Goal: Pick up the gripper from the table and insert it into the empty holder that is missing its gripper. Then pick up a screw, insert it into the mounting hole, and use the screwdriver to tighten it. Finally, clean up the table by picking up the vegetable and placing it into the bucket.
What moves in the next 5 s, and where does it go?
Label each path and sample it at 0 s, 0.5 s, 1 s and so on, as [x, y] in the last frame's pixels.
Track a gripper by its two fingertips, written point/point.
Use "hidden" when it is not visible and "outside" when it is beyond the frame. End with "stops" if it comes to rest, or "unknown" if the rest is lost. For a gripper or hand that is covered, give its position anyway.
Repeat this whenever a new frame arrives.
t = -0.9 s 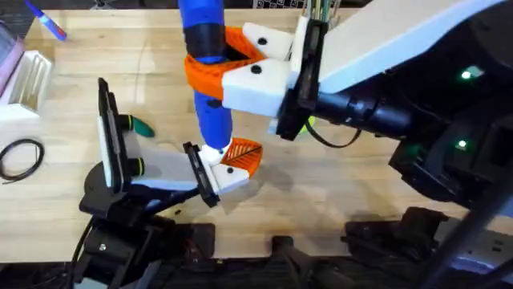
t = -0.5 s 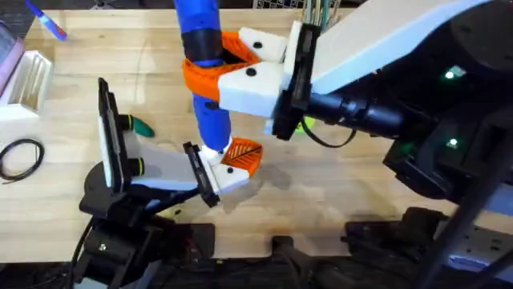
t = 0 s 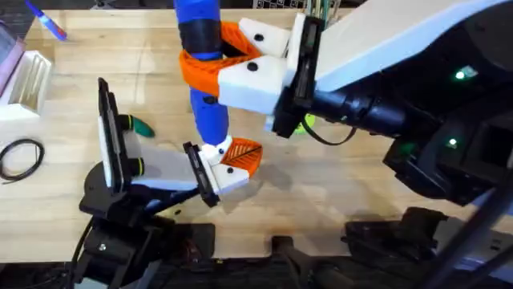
blue electric screwdriver: [204, 64] [204, 67] [205, 66] [206, 65] [206, 65] [206, 66] [207, 68] [208, 70] [208, 70] [230, 63] [265, 51]
right gripper: [180, 55]/[192, 31] [181, 59]/[193, 34] [182, 58]/[194, 33] [182, 57]/[194, 32] [183, 57]/[195, 32] [183, 58]/[195, 33] [185, 61]/[196, 37] [186, 63]/[197, 39] [187, 63]/[198, 39] [209, 53]/[221, 30] [247, 36]/[259, 15]

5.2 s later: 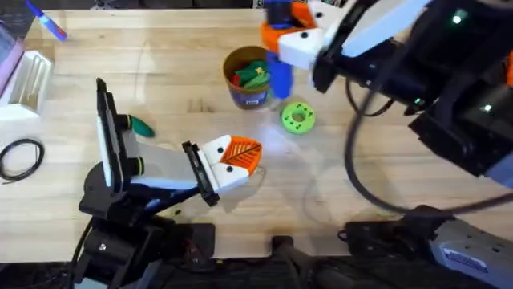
blue electric screwdriver: [279, 47] hidden hidden [322, 84] stops
green toy vegetable: [140, 126] [140, 126] [140, 126] [140, 126] hidden hidden hidden hidden [152, 123] [174, 112] [210, 93]
left gripper: [261, 144]/[262, 147] [259, 142]/[263, 149] [258, 139]/[264, 151] [250, 127]/[272, 164] [225, 117]/[241, 156] [196, 108]/[200, 141] [175, 104]/[170, 132] [169, 107]/[158, 130] [162, 110]/[146, 128] [180, 100]/[163, 116] [215, 82]/[198, 98]
right gripper: [262, 29]/[274, 10] [283, 63]/[294, 35] [304, 97]/[314, 61] [318, 84]/[349, 35] [317, 75]/[353, 26] [314, 71]/[347, 25] stops

